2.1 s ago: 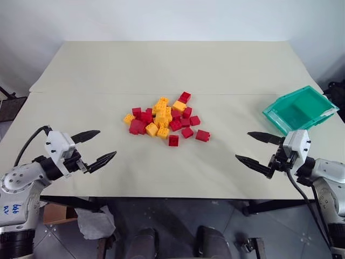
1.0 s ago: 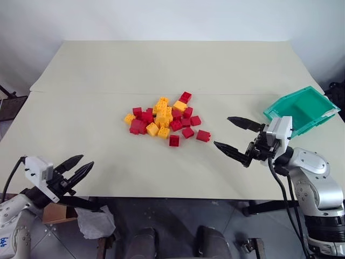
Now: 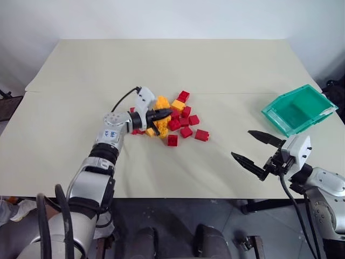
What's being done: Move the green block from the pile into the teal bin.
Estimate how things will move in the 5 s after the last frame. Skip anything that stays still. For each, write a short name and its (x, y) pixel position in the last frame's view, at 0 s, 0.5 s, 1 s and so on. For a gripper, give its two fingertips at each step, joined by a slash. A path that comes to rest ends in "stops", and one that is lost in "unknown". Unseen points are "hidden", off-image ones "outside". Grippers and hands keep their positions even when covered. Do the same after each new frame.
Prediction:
long yellow block: (162, 119) (164, 122) (169, 130) (165, 130) (167, 130) (167, 129) (169, 129) stops
yellow studded block: (161, 107) (154, 98) (153, 98) (152, 98) (154, 97) hidden hidden hidden (154, 97) (154, 97) hidden
small yellow block: (162, 132) (163, 135) (167, 145) (166, 145) (168, 144) stops
red block: (172, 140) (174, 141) (178, 142) stops
red block: (174, 125) (176, 126) (180, 131) (180, 131) (182, 130) stops
left gripper: (172, 110)/(172, 112) (158, 107)/(158, 109) (157, 125)/(159, 128) (124, 114)/(131, 126) (142, 91)/(150, 112) (159, 97)/(163, 119) (168, 105)/(168, 123) (163, 108)/(166, 118) (161, 109)/(164, 117) (161, 107)/(163, 117) (160, 109)/(162, 122)
right gripper: (247, 131)/(231, 152) (248, 129)/(229, 149) (241, 124)/(223, 144) (238, 124)/(220, 145) (237, 122)/(220, 143) (245, 126)/(226, 146) (251, 129)/(230, 148) (252, 128)/(230, 147) (249, 128)/(227, 146) (245, 130)/(224, 148) (245, 128)/(224, 146)

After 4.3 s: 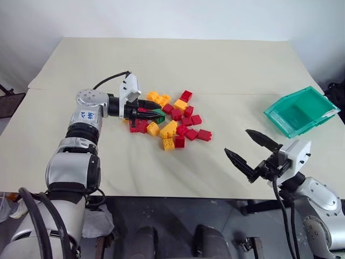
green block: (158, 116) (161, 118) (163, 119) (167, 120) (170, 119) (170, 119) (170, 109) (193, 109) (223, 136) (227, 138) (227, 137)
long yellow block: (169, 129) (170, 129) (171, 129) (172, 129) (172, 129) (173, 131) (174, 131) (176, 131) hidden (169, 131) (170, 131)
small yellow block: (153, 129) (155, 132) (157, 134) (159, 136) (158, 136) (156, 136) (158, 136) (161, 135) hidden (154, 137) (155, 136)
red block: (182, 130) (183, 130) (184, 130) (185, 130) (185, 130) (185, 131) (187, 131) (190, 132) (189, 133) (185, 132) (184, 132)
red block: (191, 134) (192, 135) (193, 135) (194, 135) (193, 135) (194, 137) (196, 137) (198, 137) (197, 138) (193, 137) (193, 137)
left gripper: (161, 107)/(163, 115) (160, 108)/(162, 120) (159, 110)/(161, 125) (160, 111)/(161, 128) (162, 110)/(165, 126) (170, 108)/(174, 127) (168, 102)/(173, 116) (191, 101)/(196, 117) (226, 130)/(230, 149) (226, 110)/(229, 135) (153, 112)/(157, 137)
right gripper: (245, 130)/(224, 148) (245, 129)/(224, 147) (245, 127)/(223, 145) (245, 126)/(223, 143) (244, 125)/(223, 142) (244, 123)/(222, 141) (254, 126)/(231, 144) (281, 133)/(253, 149) (301, 144)/(270, 157) (284, 133)/(258, 150) (249, 127)/(234, 145)

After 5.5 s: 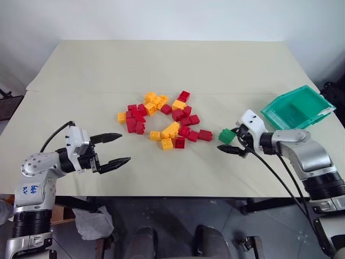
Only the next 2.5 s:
green block: (227, 136) (240, 126) (287, 105) (301, 99) (302, 108) (303, 111)
left gripper: (122, 135)/(131, 158) (140, 127)/(150, 149) (157, 120)/(170, 142) (154, 119)/(168, 140) (131, 125)/(144, 146) (120, 138)/(132, 160)
right gripper: (230, 131)/(217, 147) (243, 121)/(232, 128) (285, 103)/(277, 107) (298, 96)/(289, 100) (293, 101)/(279, 113) (256, 124)/(245, 149)

